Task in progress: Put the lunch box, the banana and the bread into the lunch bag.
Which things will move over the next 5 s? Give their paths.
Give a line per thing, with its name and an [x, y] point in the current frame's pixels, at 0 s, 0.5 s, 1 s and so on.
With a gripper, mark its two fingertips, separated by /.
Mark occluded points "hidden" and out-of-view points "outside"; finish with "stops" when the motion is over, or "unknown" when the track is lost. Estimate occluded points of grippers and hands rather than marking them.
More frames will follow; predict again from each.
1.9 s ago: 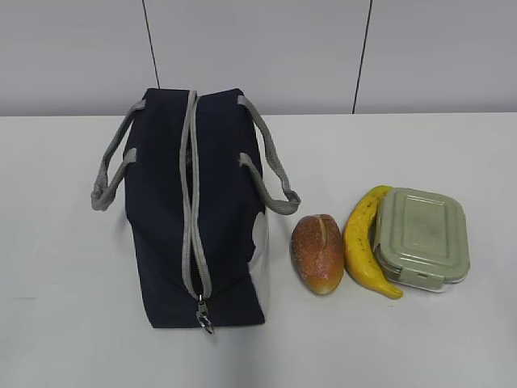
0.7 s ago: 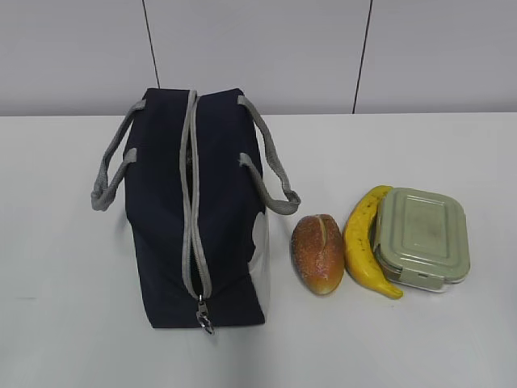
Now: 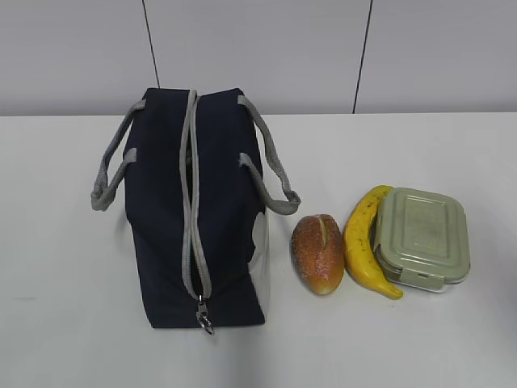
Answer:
green-lidded lunch box: [422, 238] [422, 238] [422, 238] [422, 238] [422, 238] [422, 238] [422, 238] [422, 238] [422, 238] [418, 238] [411, 238]
yellow banana: [364, 243] [364, 243] [364, 243] [364, 243] [364, 243] [364, 243] [364, 243] [364, 243] [364, 243] [360, 242] [353, 241]
brown bread roll: [317, 254] [317, 254] [317, 254] [317, 254] [317, 254] [317, 254] [317, 254] [317, 254] [317, 254] [314, 253] [305, 251]
robot's right gripper: outside outside [514, 197]/outside outside [500, 218]/[510, 236] [493, 226]/[502, 243] [481, 227]/[498, 259] [471, 231]/[485, 263] [450, 230]/[466, 259] [429, 229]/[448, 255] [431, 232]/[443, 250]

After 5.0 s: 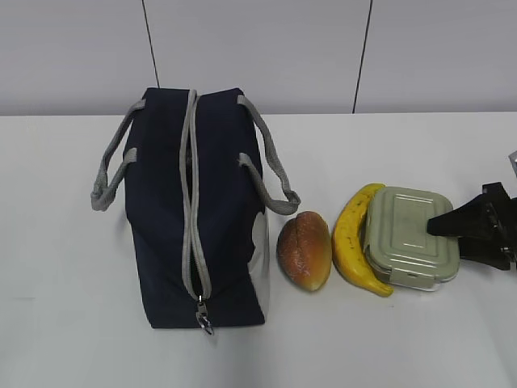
green-lidded lunch box: [411, 238] [409, 235] [422, 230] [446, 186] [410, 136] [378, 109] [355, 88] [310, 89] [288, 122] [276, 165] [243, 190]
navy lunch bag: [196, 209] [196, 209] [196, 209] [196, 209] [196, 209] [197, 209] [198, 209] [209, 206] [222, 203] [222, 207] [212, 216]
robot's left gripper: outside outside outside outside outside [68, 159]/[106, 151] [126, 170]/[158, 164] [158, 171]/[160, 170] [185, 160]/[186, 159] [186, 162]/[187, 161] [149, 187]/[151, 187]
robot's right gripper: [431, 232]/[443, 250] [429, 230]/[440, 248] [437, 227]/[449, 247] [466, 174]/[481, 194] [434, 122]/[451, 142] [373, 70]/[392, 92] [367, 63]/[386, 85] [329, 73]/[350, 95] [288, 94]/[311, 112] [261, 152]/[285, 163] [209, 192]/[232, 200]

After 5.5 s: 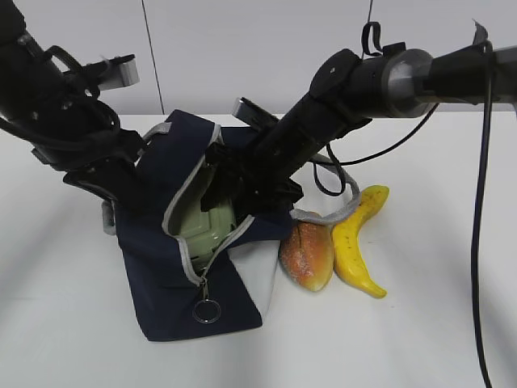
green-lidded lunch box: [208, 217] [207, 220] [205, 224] [203, 226] [202, 226] [202, 226] [202, 226] [202, 226] [201, 227] stops
yellow banana: [352, 241] [355, 241] [355, 241] [355, 241] [355, 241] [357, 241] [366, 244] [375, 247] [334, 227] [275, 198] [215, 168]
robot's right gripper: [206, 207]/[229, 216] [215, 203]/[251, 212] [228, 144]/[266, 150] [309, 149]/[351, 151] [352, 162]/[398, 168] [345, 191]/[387, 201] [344, 209]/[382, 219] [350, 221]/[372, 226] [336, 189]/[356, 192] [297, 108]/[317, 117] [193, 109]/[214, 123]

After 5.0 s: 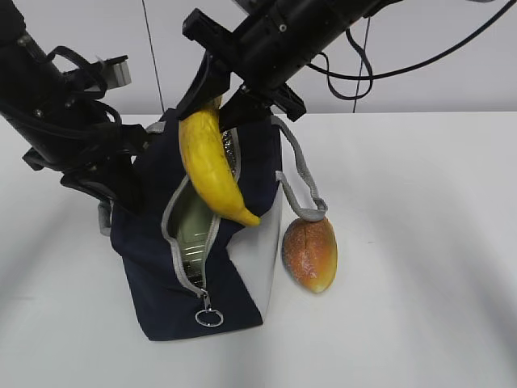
green-lidded lunch box: [198, 228] [197, 228] [198, 228] [201, 227] [211, 224] [217, 222] [217, 224] stops
yellow banana: [210, 166] [221, 175] [209, 126] [196, 122] [217, 163] [225, 191] [207, 192] [204, 192] [204, 193] stops
brown bread roll: [310, 253] [315, 253] [317, 253] [342, 256] [357, 254] [367, 253] [371, 255] [364, 255] stops
navy lunch bag: [197, 223] [197, 223] [197, 221] [199, 220] [207, 216] [210, 215] [207, 216] stops
robot's left gripper: [137, 208]/[139, 208] [137, 209]/[139, 208] [135, 209]/[137, 209] [135, 209]/[137, 209] [146, 198]/[148, 198] [162, 182]/[164, 181] [160, 183]/[162, 182] [160, 183]/[162, 183] [159, 183]/[162, 183] [153, 187]/[156, 186] [144, 189]/[146, 189]
robot's right gripper: [191, 111]/[211, 125] [211, 164]/[231, 174] [184, 61]/[206, 76] [174, 83]/[194, 97] [209, 133]/[229, 140] [202, 167]/[223, 170] [192, 159]/[240, 166] [258, 137]/[303, 135] [347, 200]/[393, 198] [346, 229]/[391, 231] [337, 215]/[390, 216]

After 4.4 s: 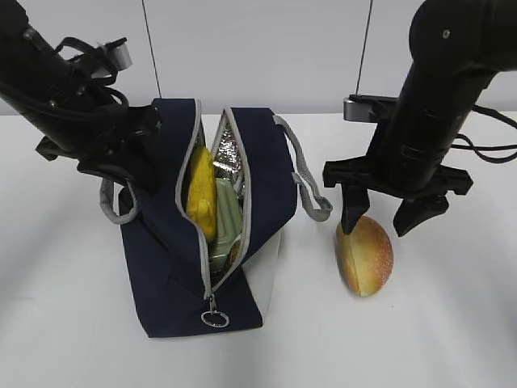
brown bread roll: [364, 255] [364, 255] [366, 255] [369, 255] [376, 236] [323, 121] [257, 132] [214, 149] [213, 176] [219, 180] [226, 184]
robot's left gripper: [154, 187]/[156, 186] [145, 189]/[148, 189] [142, 191]/[144, 191] [141, 192]/[143, 192] [140, 193]/[142, 193] [139, 194]/[142, 194] [156, 193]/[158, 193] [157, 192]/[159, 192] [157, 192]/[159, 192] [155, 193]/[158, 192] [153, 193]/[155, 193]
robot's right gripper: [348, 231]/[394, 232] [338, 217]/[391, 218] [335, 236]/[388, 236] [341, 260]/[391, 258] [354, 243]/[390, 240] [304, 125]/[338, 128] [239, 119]/[272, 130] [199, 157]/[229, 171] [189, 167]/[234, 185] [212, 132]/[258, 140] [257, 127]/[302, 128]

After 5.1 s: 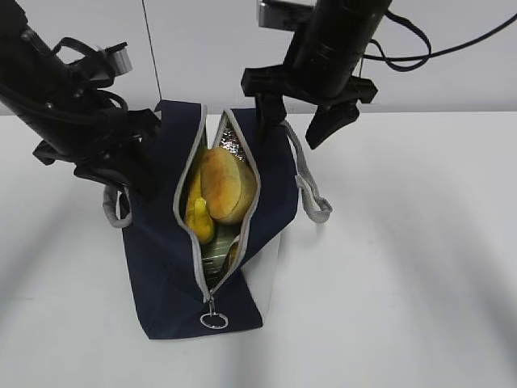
green-lidded lunch box: [214, 234] [216, 233] [232, 226] [271, 195] [274, 200] [276, 205] stops
yellow banana: [200, 199] [202, 198] [220, 189] [273, 172] [277, 172] stops
brown bread roll: [227, 185] [229, 186] [248, 186] [294, 166] [292, 166] stops
navy lunch bag: [206, 218] [208, 217] [226, 205] [275, 166] [273, 174] [271, 181] stops
robot's left gripper: [151, 194]/[154, 193] [150, 194]/[152, 194] [179, 165]/[181, 165] [220, 126]/[222, 125] [224, 133]/[226, 132] [214, 138]/[233, 126] [188, 135]/[212, 126] [136, 127]/[163, 125] [116, 113]/[145, 113] [56, 120]/[87, 121] [41, 105]/[72, 105]
robot's right gripper: [261, 141]/[305, 141] [279, 170]/[302, 170] [309, 158]/[310, 158] [354, 118]/[354, 118] [338, 115]/[339, 115] [301, 114]/[345, 113] [314, 91]/[354, 89] [314, 101]/[355, 93] [344, 138]/[385, 126] [339, 158]/[378, 142] [370, 279]/[405, 257]

